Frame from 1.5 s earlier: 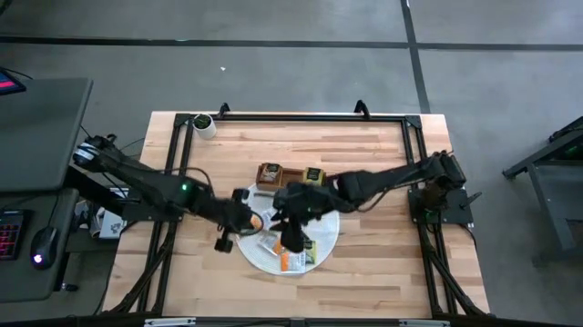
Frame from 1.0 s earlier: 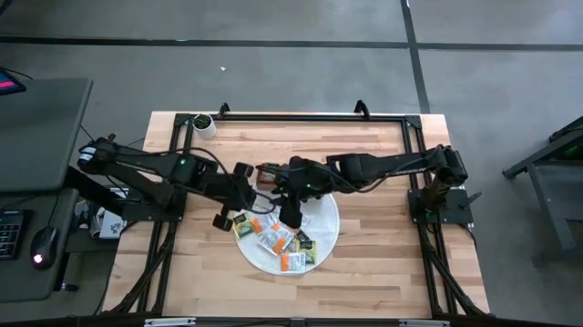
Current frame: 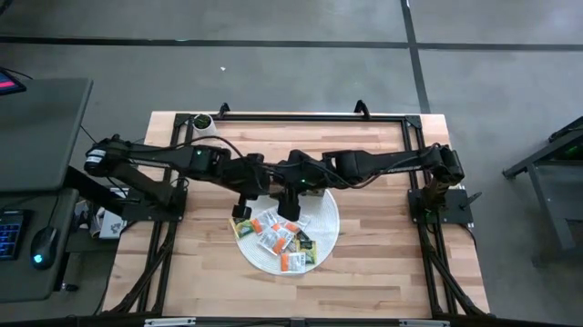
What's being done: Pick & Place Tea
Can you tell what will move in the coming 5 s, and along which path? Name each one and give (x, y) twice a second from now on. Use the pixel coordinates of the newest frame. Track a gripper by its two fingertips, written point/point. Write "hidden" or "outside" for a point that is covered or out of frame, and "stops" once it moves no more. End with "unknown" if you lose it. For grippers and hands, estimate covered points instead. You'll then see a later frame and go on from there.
robot's left gripper: (267, 191)/(267, 191) (267, 191)/(267, 191) (267, 191)/(267, 191) (268, 190)/(268, 190) (268, 188)/(268, 190) (265, 174)/(263, 188) (243, 161)/(243, 175) (245, 169)/(245, 183) (247, 173)/(247, 186) stops
robot's right gripper: (270, 196)/(273, 183) (274, 199)/(276, 188) (273, 197)/(274, 192) (274, 196)/(274, 195) (274, 191)/(274, 191) (288, 186)/(288, 186) (302, 180)/(302, 180) (310, 166)/(310, 166) (318, 170)/(318, 170) stops

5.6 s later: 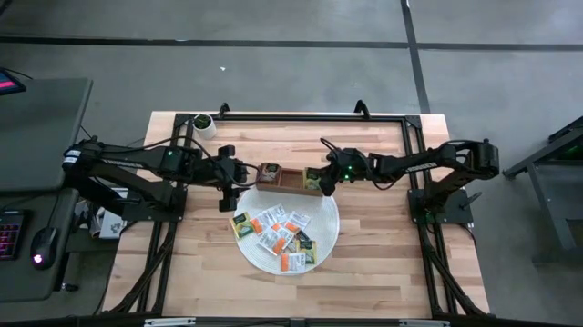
robot's left gripper: (249, 173)/(250, 187) (242, 176)/(243, 189) (235, 193)/(236, 205) (227, 199)/(229, 210) (226, 206)/(227, 216) (227, 209)/(228, 219) (227, 209)/(228, 219) (227, 209)/(228, 219) (226, 212)/(227, 222) (221, 214)/(225, 221) (225, 218)/(229, 225)
robot's right gripper: (315, 174)/(317, 172) (304, 170)/(308, 164) (292, 179)/(292, 179) (261, 220)/(261, 220) (245, 233)/(245, 233) stops

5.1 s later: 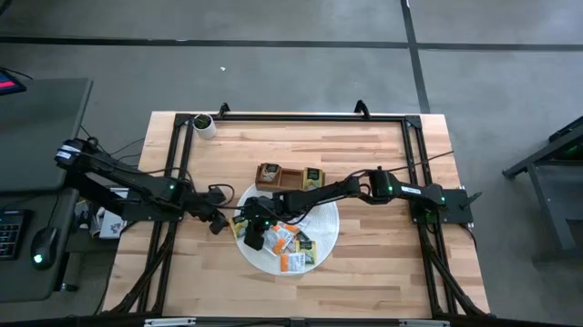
green tea packet: (241, 226) (242, 229) (242, 232) (242, 234) (242, 235) (246, 234) (255, 226) (261, 218) hidden hidden hidden
robot's left gripper: (224, 219)/(229, 225) (231, 222)/(236, 228) (233, 227)/(237, 232) (234, 232)/(234, 232) (234, 232)/(234, 232) (236, 231)/(236, 231) (249, 224)/(249, 224) (257, 204)/(257, 204) (256, 199)/(256, 199) stops
robot's right gripper: (248, 232)/(248, 232) (248, 234)/(248, 234) (249, 235)/(249, 235) (249, 235)/(249, 235) (248, 235)/(248, 235) (245, 229)/(246, 226) (255, 213)/(257, 206) (274, 208)/(274, 201) (266, 206)/(267, 193) (265, 208)/(266, 192) (264, 206)/(265, 197)

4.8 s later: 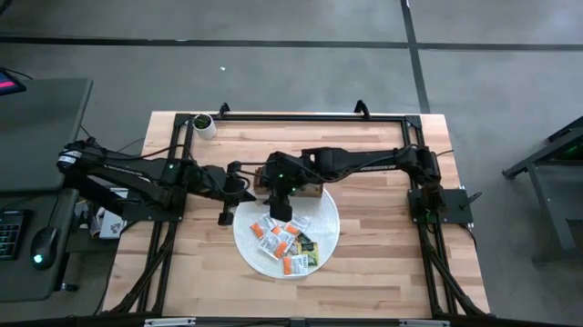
green tea packet: hidden hidden hidden (260, 199) hidden (306, 181) stops
robot's left gripper: (256, 199)/(256, 199) (255, 200)/(255, 200) (256, 199)/(256, 199) (255, 191)/(253, 205) (245, 184)/(244, 199) (231, 175)/(232, 191) (235, 174)/(237, 190) (239, 176)/(240, 191) (245, 179)/(246, 195) (249, 180)/(250, 196) (268, 203)/(267, 218)
robot's right gripper: (264, 204)/(265, 193) (264, 205)/(264, 199) (266, 203)/(266, 203) (277, 197)/(277, 197) (296, 189)/(296, 189) (311, 182)/(311, 182) (309, 177)/(309, 177) (313, 179)/(313, 179) (314, 180)/(314, 180) (311, 181)/(313, 174) (320, 179)/(322, 173)

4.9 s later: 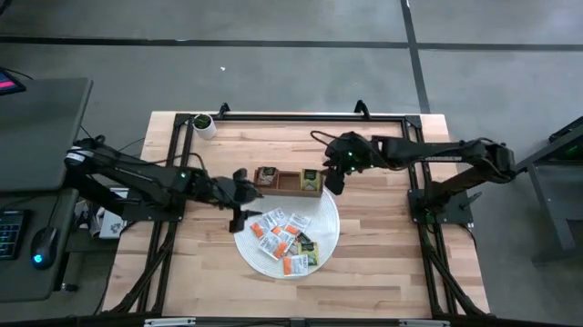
robot's left gripper: (263, 197)/(263, 213) (284, 226)/(282, 241) (300, 250)/(300, 251) (312, 270)/(312, 270) (310, 266)/(310, 266) (310, 264)/(310, 264) (311, 261)/(311, 261) (311, 261)/(311, 261) (312, 259)/(312, 259) (310, 257)/(310, 257) (309, 254)/(309, 254)
robot's right gripper: (319, 174)/(322, 167) (324, 203)/(324, 203) (324, 221)/(324, 221) (327, 230)/(328, 229) (326, 227)/(326, 227) (326, 227)/(326, 227) (326, 226)/(326, 226) (325, 227)/(326, 226) (326, 228)/(326, 228) (322, 245)/(324, 241) (312, 246)/(317, 239)

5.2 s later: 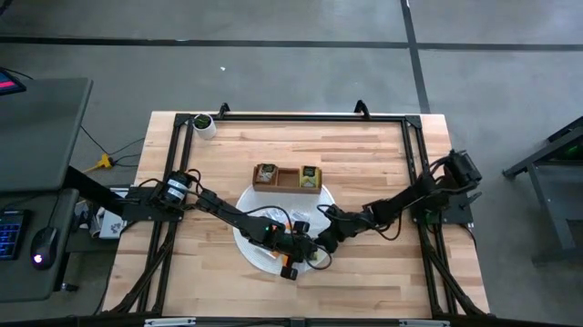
green tea packet: (314, 254) (313, 254) (312, 253) (312, 253) (312, 253) (313, 254) (315, 251) (314, 233) (314, 215) (312, 191) (310, 171)
robot's left gripper: (309, 254)/(309, 254) (309, 254)/(309, 254) (309, 256)/(309, 256) (309, 257)/(309, 257) (309, 257)/(309, 257) (308, 252)/(306, 260) (298, 236)/(294, 247) (278, 223)/(275, 234) (268, 230)/(267, 240) (272, 233)/(270, 243) (267, 227)/(266, 237)
robot's right gripper: (312, 243)/(318, 237) (312, 244)/(319, 238) (309, 252)/(314, 246) (309, 245)/(312, 242) (311, 245)/(311, 245) (311, 245)/(311, 245) (310, 245)/(310, 245) (309, 241)/(309, 241) (316, 226)/(316, 226) (320, 190)/(320, 190) (313, 167)/(313, 167)

